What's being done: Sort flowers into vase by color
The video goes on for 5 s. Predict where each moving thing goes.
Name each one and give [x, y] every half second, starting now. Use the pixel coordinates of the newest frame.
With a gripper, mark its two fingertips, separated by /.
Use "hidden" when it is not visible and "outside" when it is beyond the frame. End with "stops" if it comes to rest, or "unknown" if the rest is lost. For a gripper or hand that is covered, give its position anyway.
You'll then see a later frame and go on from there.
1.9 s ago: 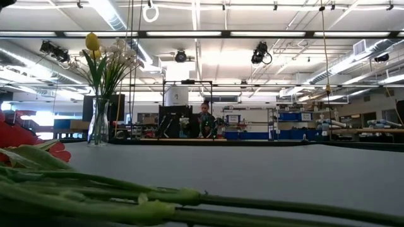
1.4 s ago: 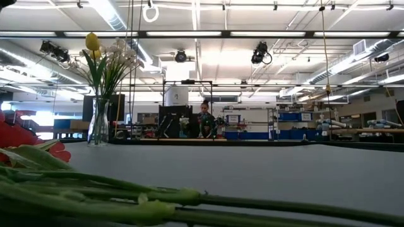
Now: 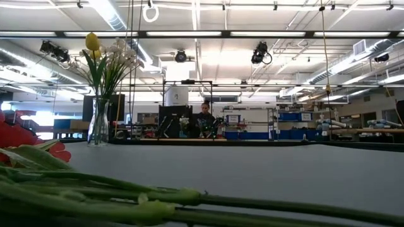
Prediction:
robot's left gripper: outside outside outside outside outside [194, 8]/[196, 1] [185, 6]/outside [174, 20]/[176, 11] [165, 33]/[166, 26] [163, 36]/[162, 30] [163, 36]/[162, 30]
robot's right gripper: outside outside outside outside outside outside outside [224, 14]/[229, 30] [291, 34]/[317, 46] outside outside

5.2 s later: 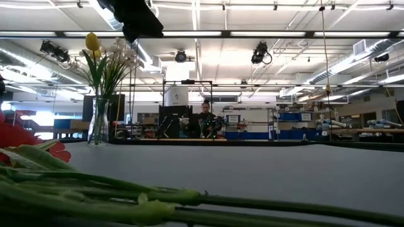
flower with long dark stem: hidden hidden hidden [211, 26] [203, 27] [189, 28] [175, 28] [161, 28] [137, 20] [138, 7] [138, 5]
robot's left gripper: [163, 36]/[162, 30] [163, 37]/[163, 30] [162, 38]/[162, 31] [162, 38]/[161, 31] [170, 8]/[166, 4] outside outside outside outside outside outside

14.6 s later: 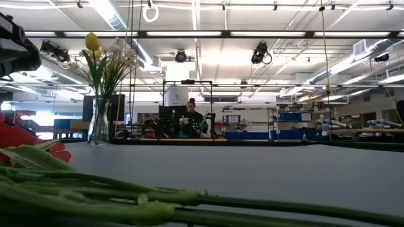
robot's right gripper: outside outside outside outside outside outside outside [238, 16]/[238, 21] outside/[239, 10] outside [283, 176]/[238, 164]

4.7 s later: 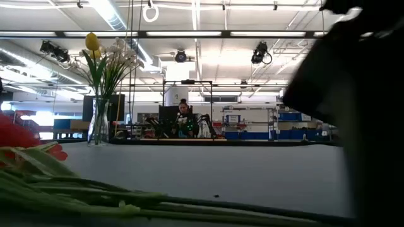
red flower bunch: [88, 189] [98, 178] [98, 180] [101, 180] [145, 96] [172, 45] hidden hidden hidden hidden [187, 6]
robot's right gripper: outside [207, 122]/[195, 122] [129, 163]/[139, 163] [172, 200]/[173, 200] [211, 108]/[212, 108] [221, 16]/[221, 16] outside outside outside outside outside

